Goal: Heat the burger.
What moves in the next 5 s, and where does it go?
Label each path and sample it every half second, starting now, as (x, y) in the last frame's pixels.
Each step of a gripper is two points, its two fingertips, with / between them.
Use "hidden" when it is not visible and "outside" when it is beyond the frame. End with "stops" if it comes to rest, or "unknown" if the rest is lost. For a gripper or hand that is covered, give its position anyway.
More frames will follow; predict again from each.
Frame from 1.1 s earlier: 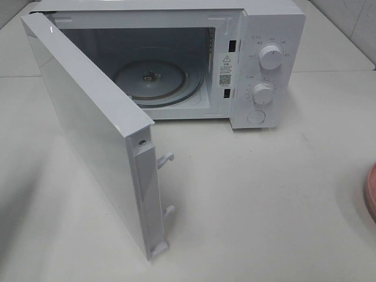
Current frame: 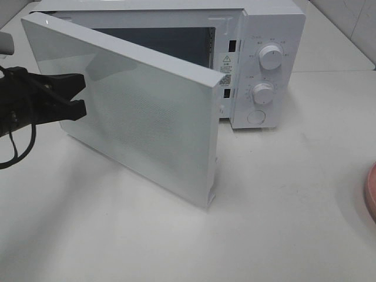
white microwave door: (126, 106) (139, 83) (141, 75) (141, 73) stops
black robot gripper: (85, 108)/(85, 81) (126, 102)/(118, 77) (159, 91)/(146, 71) (194, 90)/(180, 71) (224, 88)/(209, 68) (243, 86)/(225, 68) (283, 101)/(261, 75) (252, 149)/(260, 122) (187, 170)/(200, 134) (133, 170)/(145, 127) outside

